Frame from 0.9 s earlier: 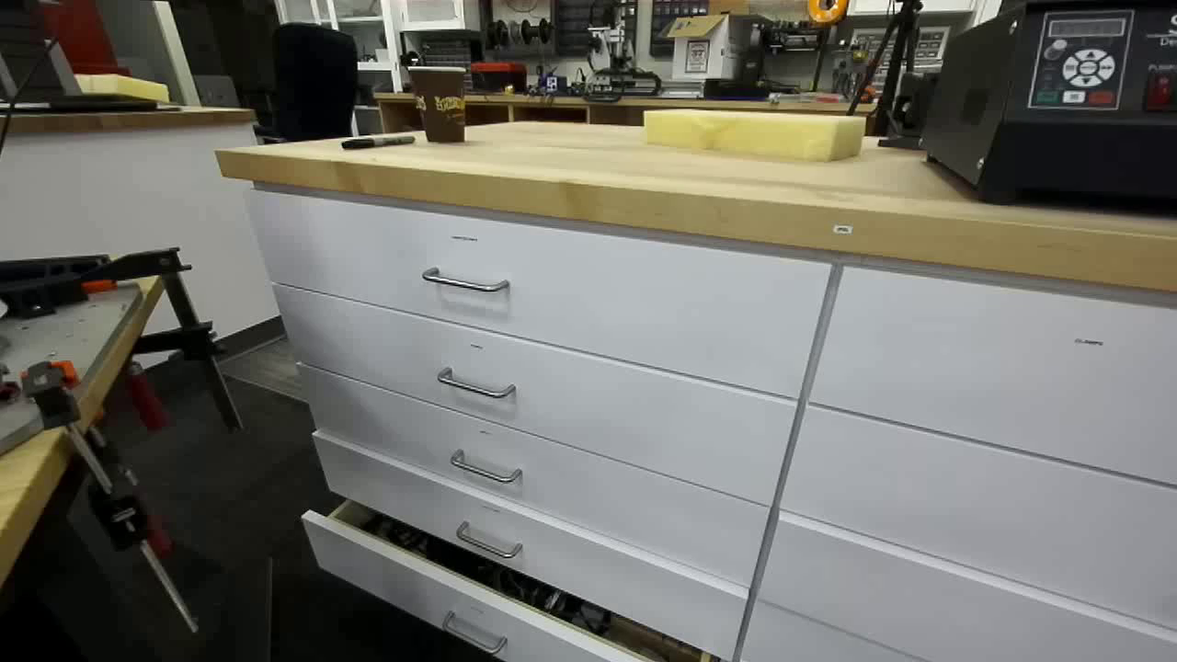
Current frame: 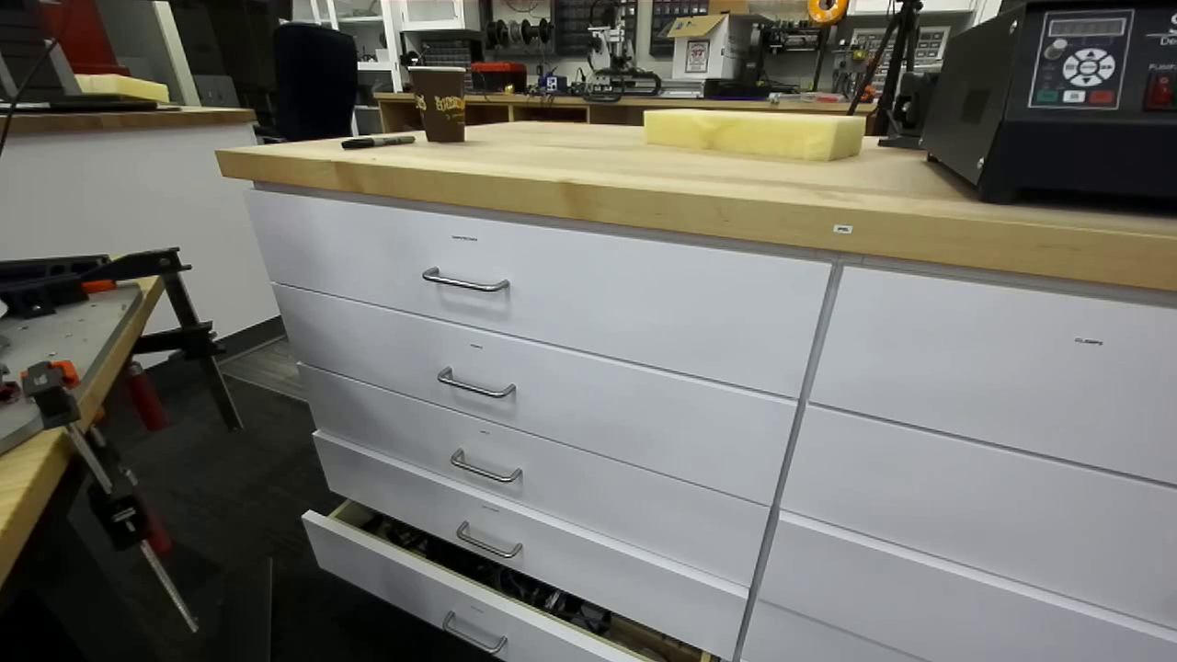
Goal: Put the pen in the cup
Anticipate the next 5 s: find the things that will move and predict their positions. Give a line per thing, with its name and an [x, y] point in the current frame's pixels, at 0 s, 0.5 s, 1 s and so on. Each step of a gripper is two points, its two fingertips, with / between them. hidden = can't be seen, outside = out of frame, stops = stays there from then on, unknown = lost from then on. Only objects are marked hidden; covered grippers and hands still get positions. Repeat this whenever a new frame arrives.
black marker pen: [377, 142] [377, 142] [377, 142] [377, 142] [377, 142] [377, 142] [344, 140] [321, 128] [344, 107] [376, 93] [393, 76]
black robot gripper: outside [349, 46]/[333, 40] [346, 69]/[323, 64] [343, 99]/[310, 93] [364, 121]/[326, 114] [360, 141]/[332, 135] [330, 146]/[314, 141] [310, 132]/[299, 127] [327, 106]/[317, 100] [358, 89]/[348, 83] [374, 69]/[365, 63]

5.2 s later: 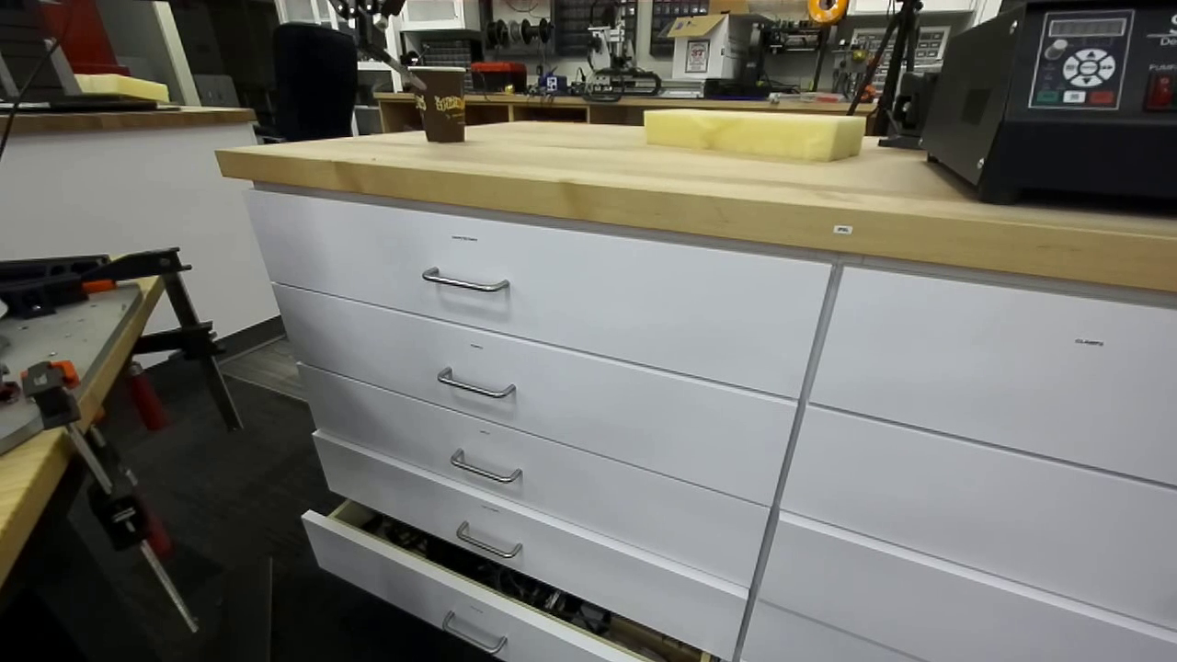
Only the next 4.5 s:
black marker pen: [399, 68] [416, 53] [413, 38] [409, 23] [402, 19] [399, 34] [400, 48] [403, 51] [408, 70] [422, 82]
black robot gripper: [381, 59]/[371, 53] [400, 43]/[390, 38] [397, 27]/[388, 22] [393, 11]/[383, 5] [386, 6]/[376, 2] [383, 22]/[374, 17] [386, 39]/[377, 33] [388, 39]/[379, 34] [390, 50]/[381, 44] [439, 28]/[402, 30]

